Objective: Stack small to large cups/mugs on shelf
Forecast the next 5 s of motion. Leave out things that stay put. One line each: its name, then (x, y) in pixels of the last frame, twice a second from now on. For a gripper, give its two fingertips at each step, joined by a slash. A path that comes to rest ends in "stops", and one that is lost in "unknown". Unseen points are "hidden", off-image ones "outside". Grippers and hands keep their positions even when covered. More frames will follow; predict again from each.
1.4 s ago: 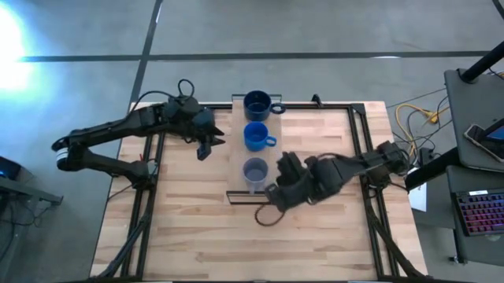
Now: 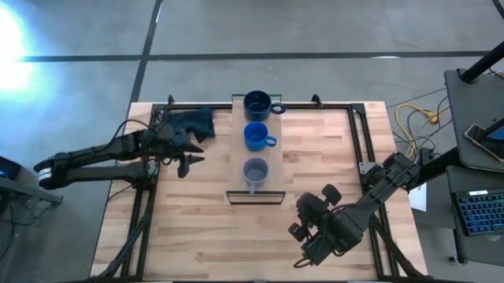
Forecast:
robot's left gripper: (204, 151)/(205, 157) (204, 146)/(204, 152) (172, 138)/(165, 142) (165, 136)/(161, 142) (167, 140)/(164, 147) (160, 124)/(159, 131) (172, 131)/(170, 138) (174, 138)/(171, 144) (189, 143)/(188, 149) (197, 146)/(198, 150) (197, 145)/(199, 150)
robot's right gripper: (298, 205)/(301, 202) (299, 207)/(301, 205) (275, 212)/(277, 209) (273, 193)/(275, 188) (260, 170)/(261, 164) (268, 172)/(269, 167) (292, 174)/(292, 169) (319, 164)/(318, 160) (326, 167)/(325, 163) (321, 171)/(320, 167) (319, 170)/(319, 167)

